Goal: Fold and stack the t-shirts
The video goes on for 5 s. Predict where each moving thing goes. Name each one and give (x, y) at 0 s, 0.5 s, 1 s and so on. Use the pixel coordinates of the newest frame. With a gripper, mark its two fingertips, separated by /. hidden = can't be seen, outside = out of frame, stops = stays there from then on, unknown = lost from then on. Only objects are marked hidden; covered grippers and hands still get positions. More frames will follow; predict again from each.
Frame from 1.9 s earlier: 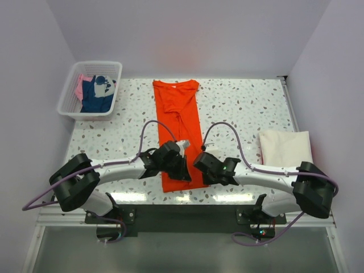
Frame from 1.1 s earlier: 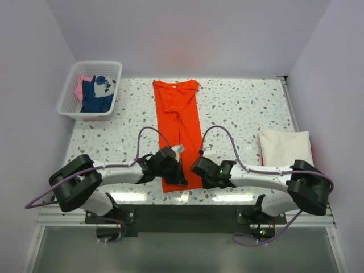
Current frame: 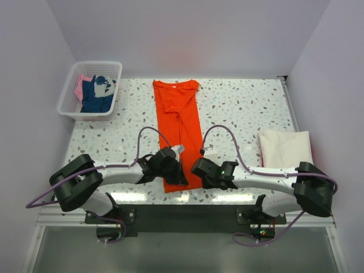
orange t-shirt: (180, 135) (180, 135) (180, 135) (181, 135) (181, 136) (181, 136) (181, 136) (181, 136) (181, 138) (181, 143) (182, 137)
robot's left gripper: (188, 184)/(188, 184) (188, 184)/(188, 184) (188, 184)/(188, 184) (188, 183)/(188, 183) (188, 184)/(188, 184) (183, 182)/(186, 182) (165, 188)/(170, 188) (163, 190)/(169, 189) (167, 189)/(169, 189) (164, 193)/(164, 193) (166, 179)/(166, 179)
robot's right gripper: (205, 183)/(206, 182) (204, 183)/(208, 182) (206, 184)/(206, 184) (209, 181)/(209, 181) (213, 184)/(213, 184) (211, 184)/(214, 184) (209, 182)/(215, 181) (208, 181)/(213, 181) (205, 183)/(209, 183) (205, 192)/(205, 192) (203, 180)/(203, 180)

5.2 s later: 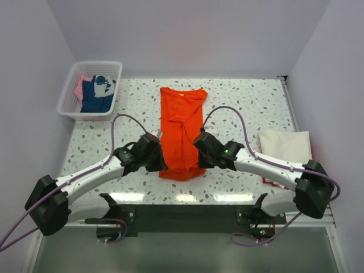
orange t-shirt: (182, 133) (182, 128) (182, 124) (182, 122) stops
robot's left gripper: (167, 168)/(167, 168) (165, 141)/(165, 141) (166, 132)/(166, 132) (165, 125)/(165, 125) (162, 118)/(169, 115) (170, 120)/(171, 119) (170, 126)/(171, 126) (161, 119)/(162, 119) (161, 116)/(164, 115) (162, 117)/(166, 116) (164, 120)/(169, 119)
robot's right gripper: (200, 163)/(200, 163) (198, 137)/(199, 137) (200, 130)/(200, 130) (197, 124)/(197, 124) (197, 119)/(202, 120) (194, 122)/(199, 122) (189, 127)/(195, 127) (188, 119)/(194, 119) stops

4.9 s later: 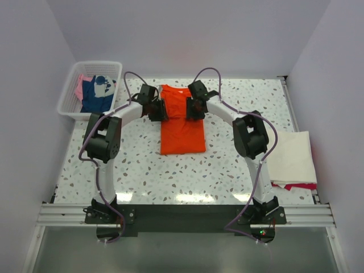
robot's left gripper: (163, 120)/(168, 119) (166, 120)/(166, 120) (162, 116)/(162, 116) (160, 117)/(163, 116) (167, 107)/(167, 107) (178, 138)/(178, 138) (177, 141)/(177, 141) (171, 128)/(174, 127) (165, 148)/(167, 148) (155, 150)/(162, 147) (161, 151)/(167, 148)
robot's right gripper: (188, 119)/(195, 119) (189, 119)/(195, 119) (192, 117)/(199, 117) (195, 116)/(201, 116) (193, 112)/(199, 113) (176, 120)/(181, 122) (179, 116)/(183, 118) (192, 118)/(196, 120) (198, 147)/(202, 149) (204, 148)/(210, 150) (201, 148)/(207, 151)

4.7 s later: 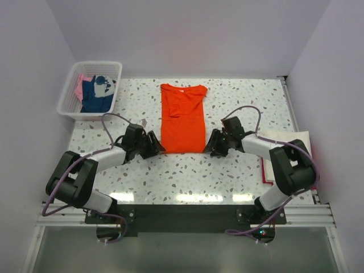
orange t-shirt: (183, 119) (183, 119) (184, 126) (185, 144) (186, 150) stops
robot's left gripper: (157, 153)/(165, 150) (163, 150)/(166, 149) (163, 152)/(163, 152) (161, 174)/(161, 174) (155, 174)/(161, 173) (182, 164)/(185, 163) (194, 165)/(197, 165) (194, 168)/(197, 168) stops
robot's right gripper: (204, 151)/(210, 154) (199, 146)/(204, 149) (204, 152)/(204, 152) (211, 173)/(212, 173) (216, 161)/(223, 164) (205, 117)/(210, 117) (207, 117)/(213, 118) (208, 121)/(209, 121) (201, 108)/(201, 108) (198, 116)/(199, 116) (191, 113)/(195, 113)

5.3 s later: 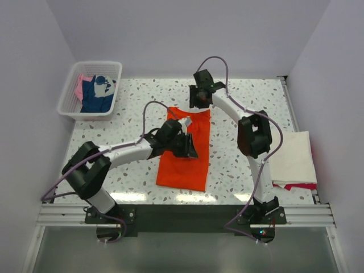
orange t-shirt: (185, 150) (185, 150) (185, 150) (185, 150) (186, 150) (188, 153) (189, 147) (188, 135) (186, 122) stops
robot's left gripper: (193, 156)/(198, 156) (158, 157)/(165, 156) (152, 178)/(159, 176) (156, 184)/(161, 183) (160, 183)/(160, 183) (162, 187)/(163, 187) (170, 168)/(170, 168) (169, 127)/(169, 127) (165, 107)/(172, 103) (169, 100)/(170, 99) (174, 124)/(174, 124)
robot's right gripper: (192, 106)/(199, 107) (206, 142)/(215, 143) (206, 181)/(213, 183) (203, 186)/(209, 188) (198, 188)/(201, 189) (207, 189)/(207, 189) (209, 171)/(209, 171) (205, 131)/(206, 131) (200, 106)/(208, 110) (196, 99)/(204, 102) (201, 107)/(207, 109)

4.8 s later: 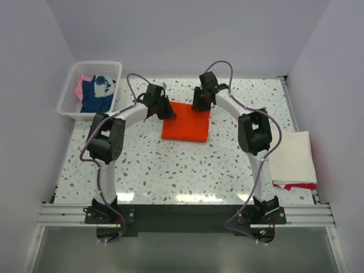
orange t-shirt: (186, 122) (187, 122) (186, 125) (186, 129) (188, 140) (190, 152) (190, 152) (190, 152) (192, 149) stops
robot's left gripper: (176, 116)/(176, 116) (174, 124)/(174, 124) (173, 129)/(173, 129) (172, 131)/(172, 131) (166, 149)/(166, 149) (162, 141)/(165, 140) (163, 133)/(169, 132) (167, 134)/(168, 134) (169, 129)/(169, 129) (167, 127)/(175, 126) (162, 123)/(172, 121)
robot's right gripper: (194, 108)/(200, 110) (207, 106)/(212, 108) (209, 106)/(220, 110) (192, 125)/(202, 125) (196, 150)/(206, 150) (205, 142)/(214, 143) (205, 134)/(210, 134) (206, 132)/(206, 132) (213, 126)/(213, 126) (215, 130)/(223, 132) (219, 137)/(236, 144)

